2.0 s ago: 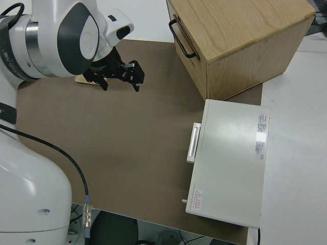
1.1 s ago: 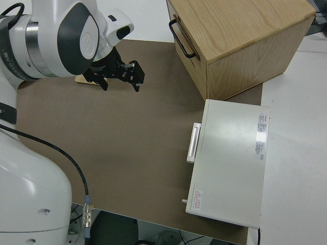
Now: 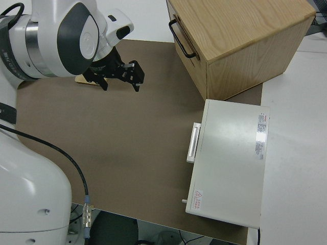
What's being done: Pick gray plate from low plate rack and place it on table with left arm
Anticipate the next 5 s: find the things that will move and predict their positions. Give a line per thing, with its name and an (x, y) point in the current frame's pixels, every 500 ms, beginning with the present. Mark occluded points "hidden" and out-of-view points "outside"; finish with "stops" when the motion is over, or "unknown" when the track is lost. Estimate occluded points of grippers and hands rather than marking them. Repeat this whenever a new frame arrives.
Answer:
gray plate: hidden hidden hidden (7, 133) (15, 135) (20, 136) (23, 137) (26, 138) stops

